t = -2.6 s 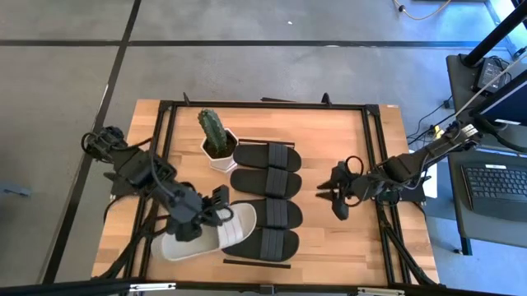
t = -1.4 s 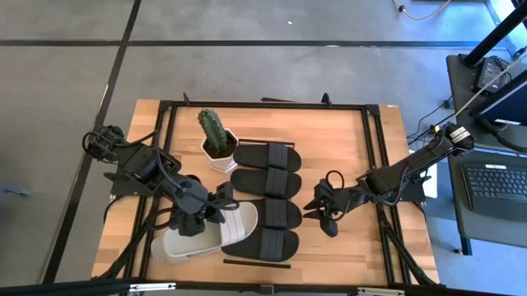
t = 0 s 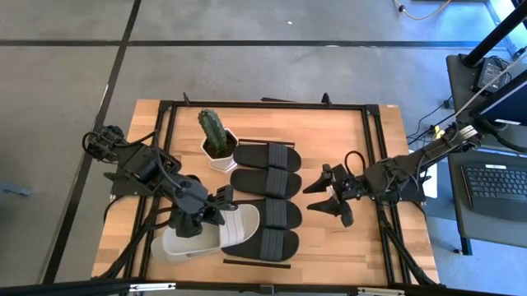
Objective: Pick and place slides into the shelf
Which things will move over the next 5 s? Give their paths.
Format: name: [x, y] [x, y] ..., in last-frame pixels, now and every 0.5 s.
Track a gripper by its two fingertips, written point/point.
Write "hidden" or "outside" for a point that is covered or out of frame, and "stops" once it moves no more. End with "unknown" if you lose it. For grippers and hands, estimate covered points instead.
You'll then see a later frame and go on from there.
beige slide sandal: [212, 230] [223, 220] [232, 211] [233, 208] [235, 207] [235, 211] [235, 213] [240, 214] [259, 210] [305, 206] [340, 212]
robot's left gripper: [223, 223]/[223, 223] [226, 220]/[226, 220] [241, 205]/[241, 205] [242, 202]/[242, 202] [243, 200]/[243, 200] [244, 200]/[243, 200] [249, 196]/[245, 199] [254, 195]/[243, 204] [236, 188]/[225, 199] [226, 185]/[215, 198] [226, 185]/[215, 198]
robot's right gripper: [307, 207]/[303, 193] [295, 188]/[293, 179] [280, 190]/[279, 183] [266, 195]/[267, 186] [268, 195]/[270, 188] [269, 194]/[270, 191] [270, 195]/[270, 193] [270, 197]/[271, 195] [287, 188]/[287, 187] [340, 187]/[339, 186] [373, 187]/[373, 186]

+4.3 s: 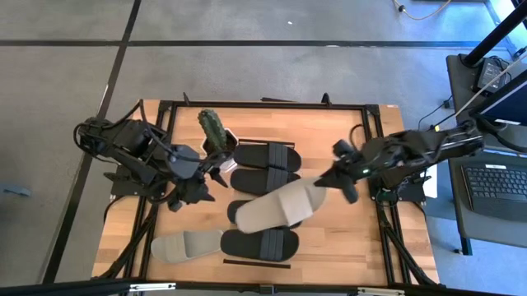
beige slide sandal: [281, 205] [341, 209] [340, 216] [328, 224] [307, 225] [297, 223] [283, 231] [272, 238] [268, 239] stops
robot's right gripper: [314, 184]/[314, 183] [367, 187]/[367, 186] [370, 192]/[370, 191] [349, 207]/[350, 206] [331, 211]/[332, 210] [323, 213]/[324, 213] [312, 229]/[312, 228] [300, 235]/[301, 235] stops

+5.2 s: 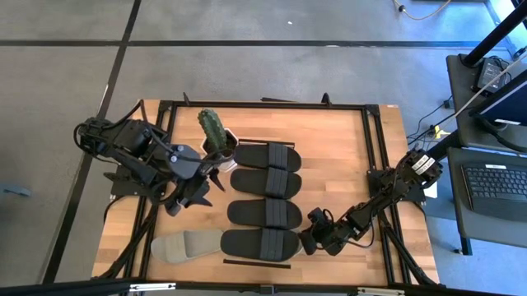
robot's left gripper: [224, 190]/[213, 203] [216, 188]/[205, 202] [202, 183]/[194, 198] [196, 181]/[190, 195] stops
robot's right gripper: [296, 236]/[298, 235] [296, 237]/[297, 235] [295, 237]/[297, 235] [294, 238]/[297, 235] [292, 240]/[297, 235] [290, 238]/[295, 233] [290, 240]/[295, 235] [291, 238]/[297, 234] [300, 231]/[306, 226] [333, 201]/[341, 195] [326, 159]/[335, 154]

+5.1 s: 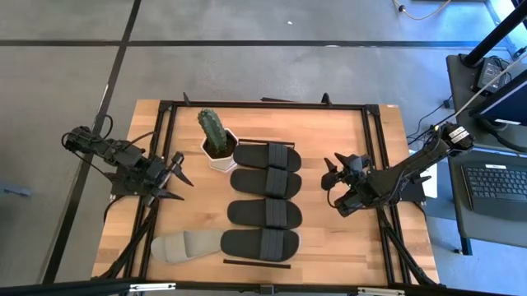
beige slide sandal: [188, 245] [188, 245] [188, 245] [188, 245] [188, 245] [188, 245] [186, 245] [184, 248] [181, 254] [179, 261] [179, 266]
robot's left gripper: [194, 186]/[186, 199] [203, 191]/[196, 204] [201, 204]/[197, 216] [194, 224]/[197, 233] [182, 239]/[190, 245] [177, 239]/[187, 244] [172, 237]/[182, 241] [168, 241]/[178, 245] [155, 248]/[165, 253] [158, 250]/[162, 252] [161, 251]/[161, 251]

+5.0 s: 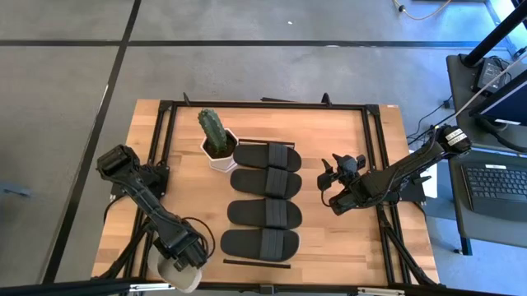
beige slide sandal: [179, 266] [176, 272] [179, 284] [188, 291] [199, 282] [217, 235] [237, 194] [248, 177] [258, 170] stops
robot's left gripper: [161, 251]/[161, 251] [172, 249]/[172, 249] [180, 271]/[180, 272] [192, 285]/[192, 285] [209, 266]/[209, 267] [231, 220]/[231, 220] [248, 178]/[248, 178] [265, 167]/[265, 167] [269, 165]/[269, 165] stops
robot's right gripper: [323, 159]/[332, 155] [323, 159]/[332, 155] [323, 159]/[332, 155] [323, 159]/[332, 155] [327, 169]/[336, 164] [329, 171]/[337, 164] [321, 171]/[326, 162] [314, 166]/[319, 159] [303, 162]/[309, 156] [301, 161]/[308, 155] [303, 173]/[305, 159]

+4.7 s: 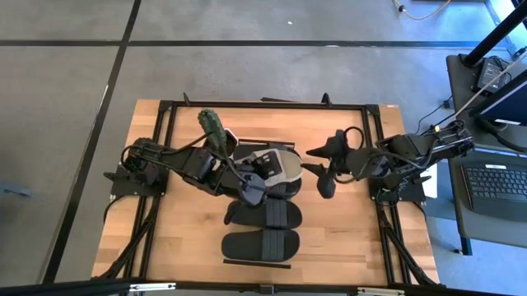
beige slide sandal: [261, 170] [260, 173] [262, 174] [263, 175] [265, 176] [267, 178] [270, 178] [279, 175] [297, 176] [308, 183] [322, 192]
robot's left gripper: [272, 164]/[272, 164] [270, 166]/[270, 166] [272, 169]/[272, 169] [273, 165]/[273, 165] [275, 168]/[273, 169] [277, 170]/[272, 174] [256, 171]/[246, 181] [232, 180]/[222, 194] [218, 168]/[211, 186] [225, 165]/[220, 183] [206, 161]/[202, 178]
robot's right gripper: [302, 165]/[307, 154] [305, 179]/[306, 164] [299, 165]/[305, 157] [292, 170]/[298, 163] [295, 169]/[296, 167] [295, 170]/[296, 168] [298, 168]/[299, 166] [312, 158]/[313, 157] [331, 156]/[332, 154] [342, 163]/[342, 162] [348, 169]/[348, 167]

